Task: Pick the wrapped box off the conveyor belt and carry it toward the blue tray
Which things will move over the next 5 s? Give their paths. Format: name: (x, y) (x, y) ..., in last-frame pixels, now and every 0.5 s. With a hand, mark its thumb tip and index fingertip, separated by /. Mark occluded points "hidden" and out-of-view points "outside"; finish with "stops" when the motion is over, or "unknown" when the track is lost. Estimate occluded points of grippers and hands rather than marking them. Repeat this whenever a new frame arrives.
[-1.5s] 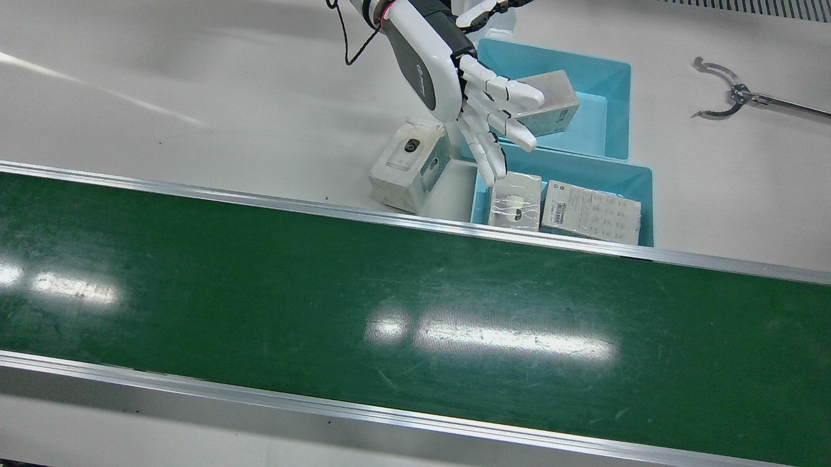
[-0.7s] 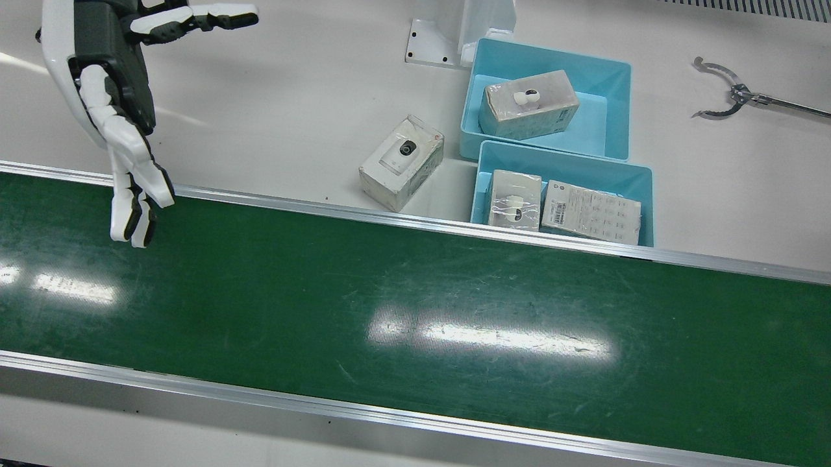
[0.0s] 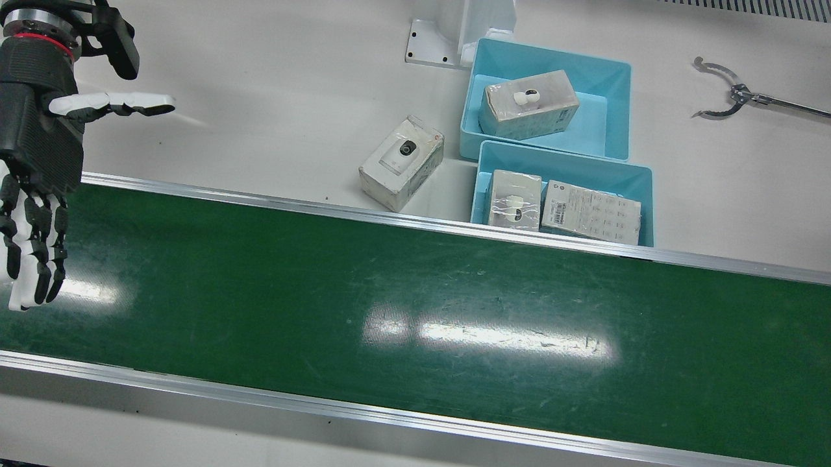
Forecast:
large plastic-wrapped white box: hidden hidden hidden hidden hidden hidden (830, 377) (826, 373) (821, 368) (805, 363) (790, 359)
five-fingered robot hand: (175, 104)/(22, 307) (171, 123)/(20, 343) (168, 143)/(19, 378) (162, 157)/(17, 389) (158, 161)/(14, 387) (156, 158)/(13, 384) (155, 154)/(13, 381) (147, 137)/(10, 355) (138, 117)/(6, 324) (150, 105)/(11, 318) (147, 109)/(9, 319)

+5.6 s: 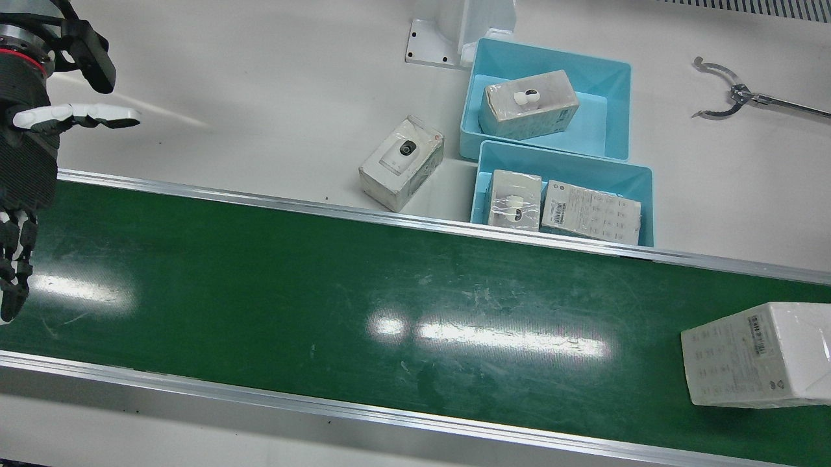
large plastic-wrapped white box: (771, 355) (747, 352) (723, 348) (698, 344) (670, 340) (643, 336) (616, 332) (588, 328) (559, 324) (530, 320) (500, 316)
five-fingered robot hand: (140, 118)/(4, 322) (147, 126)/(11, 327) (153, 135)/(18, 333) (161, 143)/(29, 338) (174, 152)/(56, 341) (183, 156)/(72, 343) (191, 160)/(88, 346) (197, 164)/(99, 348) (200, 167)/(103, 349) (202, 167)/(104, 350) (208, 170)/(110, 353)

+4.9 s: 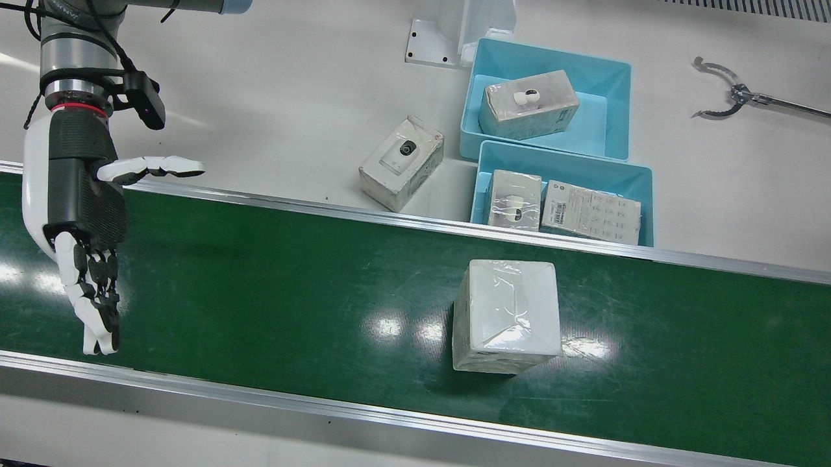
large plastic-wrapped white box: (506, 317) (477, 312) (447, 308) (417, 304) (386, 300) (355, 296) (327, 292) (299, 288) (272, 284) (253, 278) (247, 270)
five-fingered robot hand: (205, 167)/(106, 352) (218, 179)/(122, 361) (230, 192)/(138, 371) (243, 204)/(153, 380) (249, 206)/(162, 381) (255, 208)/(171, 381) (258, 209)/(178, 381) (264, 213)/(185, 382) (271, 217)/(193, 383) (276, 216)/(206, 373) (278, 209)/(228, 345)

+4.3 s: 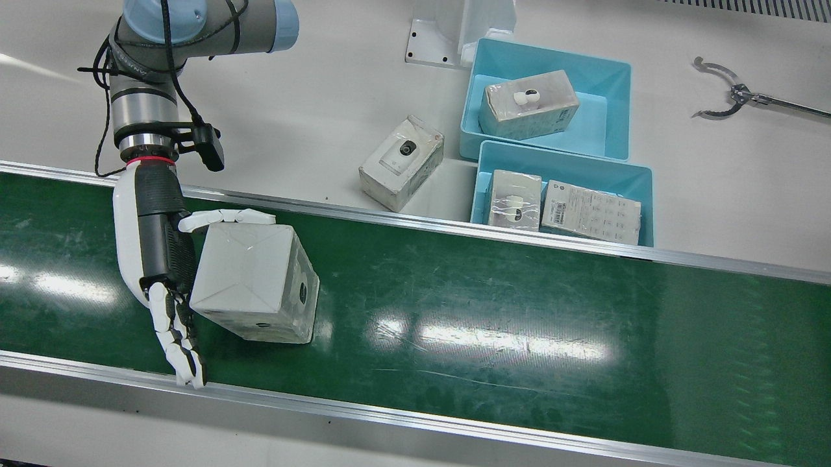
large plastic-wrapped white box: (256, 282) (250, 273) (244, 265) (238, 257) (336, 175) (434, 94) (513, 65) (538, 69) (549, 78) (557, 86) (559, 92)
five-fingered robot hand: (275, 219)/(197, 384) (277, 212)/(219, 356) (279, 205)/(242, 329) (280, 197)/(264, 301) (363, 128)/(363, 228) (446, 59)/(462, 155) (513, 25)/(533, 114) (536, 22)/(556, 115) (549, 26)/(570, 124) (555, 31)/(580, 136) (552, 37)/(585, 152)

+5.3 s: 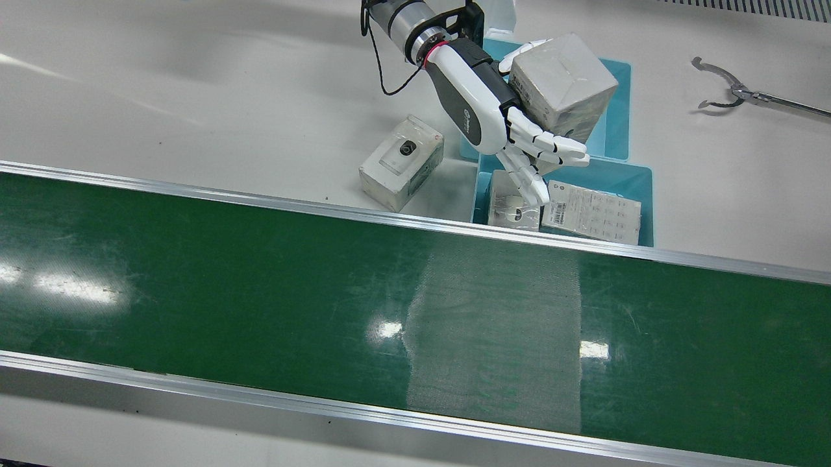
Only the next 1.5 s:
large plastic-wrapped white box: (561, 96) (554, 108) (546, 119) (539, 131)
metal grabber tongs: (753, 93) (757, 89) (761, 85) (765, 80)
five-fingered robot hand: (549, 40)/(588, 161) (551, 27)/(584, 155) (554, 13)/(580, 149) (556, 0)/(575, 143)

